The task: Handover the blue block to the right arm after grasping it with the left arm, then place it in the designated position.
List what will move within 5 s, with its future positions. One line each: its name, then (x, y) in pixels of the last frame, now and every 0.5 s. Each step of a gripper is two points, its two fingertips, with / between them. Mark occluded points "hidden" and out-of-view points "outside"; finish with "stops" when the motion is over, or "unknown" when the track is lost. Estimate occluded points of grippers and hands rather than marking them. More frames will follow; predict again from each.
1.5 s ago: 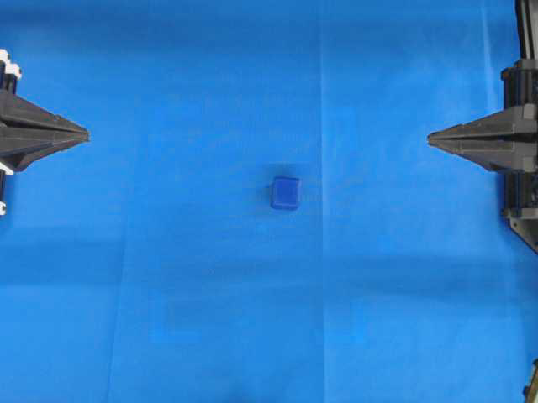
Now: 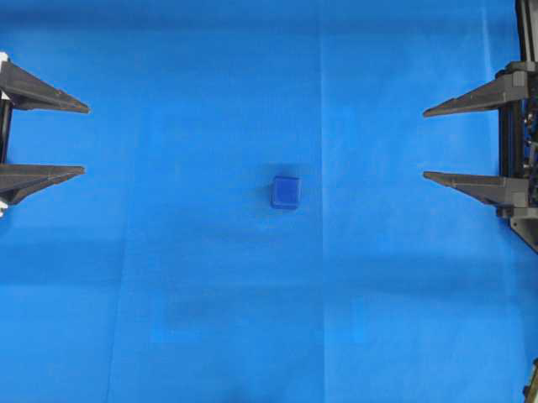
left gripper: (89, 110)/(85, 170) (165, 110)/(163, 170) (241, 109)/(241, 170) (287, 112)/(289, 172) (289, 118)/(291, 178) (290, 124)/(294, 184) (291, 128)/(295, 188) (291, 128)/(295, 188) (290, 131)/(294, 190) (287, 139)/(291, 195) (285, 147)/(288, 200)
right gripper: (423, 114)/(423, 175) (420, 113)/(420, 173) (416, 112)/(416, 172) (414, 112)/(414, 171) (414, 112)/(414, 171) (414, 112)/(414, 171) (413, 112)/(413, 171) (412, 112)/(412, 171) stops

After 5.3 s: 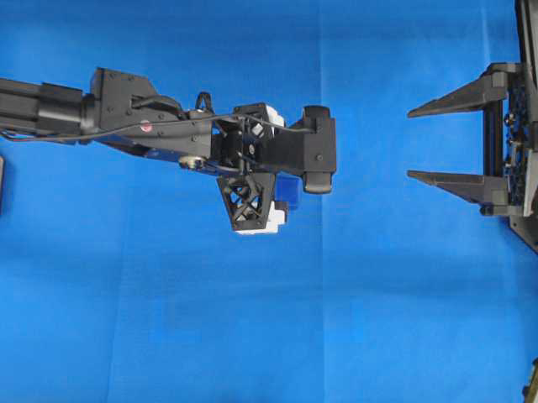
blue block: (286, 193) (286, 193) (286, 193) (285, 193) (284, 188) (281, 182) (277, 168) (276, 156) stops
left gripper: (284, 158)/(287, 206) (285, 166)/(288, 212) (286, 174)/(288, 215) (285, 178)/(286, 208) (283, 172)/(285, 204) (280, 165)/(283, 198) (275, 150)/(279, 184) (274, 137)/(278, 174) stops

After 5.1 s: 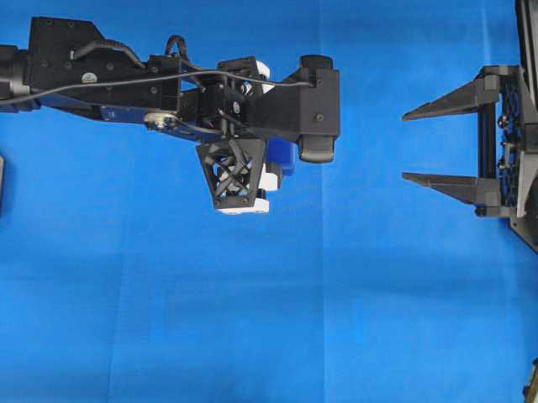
blue block: (276, 156) (267, 146) (258, 135) (249, 124) (247, 125) (245, 127) stops
left gripper: (274, 137)/(278, 174) (269, 125)/(273, 167) (264, 113)/(269, 161) (259, 102)/(264, 154) (257, 103)/(262, 155) (256, 104)/(261, 156) stops
right gripper: (402, 118)/(402, 175) (402, 117)/(402, 175) (402, 117)/(402, 175) (402, 117)/(402, 175) (411, 112)/(406, 168) (420, 108)/(410, 161) (429, 103)/(414, 154) (420, 116)/(406, 151) (415, 123)/(401, 149) stops

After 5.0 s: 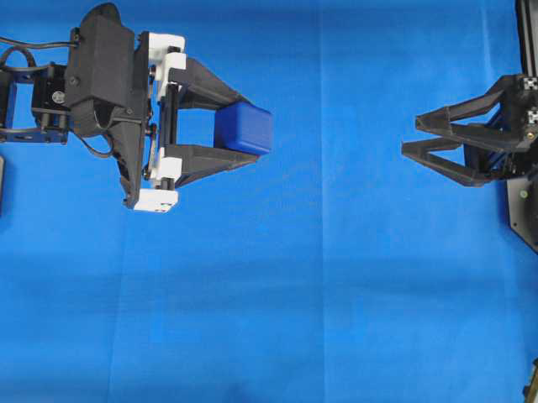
blue block: (243, 128) (243, 128) (243, 128) (243, 128) (243, 128) (242, 128) (241, 128) (244, 129) (252, 130) (300, 129) (357, 126)
left gripper: (254, 106)/(259, 157) (254, 106)/(259, 157) (254, 106)/(259, 157) (254, 106)/(259, 157) (254, 106)/(259, 157) (254, 106)/(259, 157) (254, 107)/(259, 158) (255, 106)/(259, 160) (259, 104)/(260, 165) (254, 104)/(252, 167) (245, 104)/(244, 167)
right gripper: (415, 123)/(402, 149) (402, 124)/(391, 150) (312, 127)/(313, 154) (262, 129)/(273, 156) (213, 131)/(234, 158) (212, 131)/(233, 156) (210, 132)/(231, 155) (212, 131)/(233, 154) (221, 130)/(240, 154) (271, 127)/(283, 151) (329, 122)/(335, 149)

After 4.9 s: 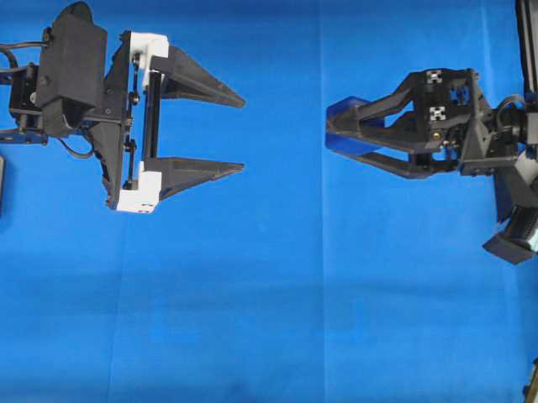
blue block: (355, 126) (363, 127) (372, 128) (381, 127) (386, 126) (386, 126) (386, 126) (390, 134) (396, 146) (391, 153) (356, 167)
right gripper: (327, 124)/(333, 148) (336, 115)/(341, 152) (344, 106)/(349, 157) (354, 99)/(357, 160) (359, 99)/(362, 159) (358, 100)/(361, 160) (358, 100)/(361, 160) (363, 109)/(366, 166) (369, 122)/(373, 175) (365, 130)/(368, 181) (332, 145)/(334, 193)

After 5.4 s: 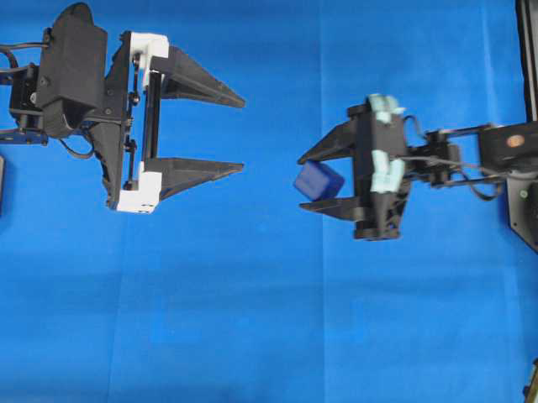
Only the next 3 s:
blue block: (319, 181) (290, 190) (281, 191) (278, 194) (292, 201) (299, 205) (299, 205)
right gripper: (298, 161)/(299, 206) (273, 173)/(272, 210) (266, 174)/(261, 210) (264, 178)/(260, 213) (264, 178)/(261, 216) (271, 172)/(269, 213) (284, 160)/(283, 206)

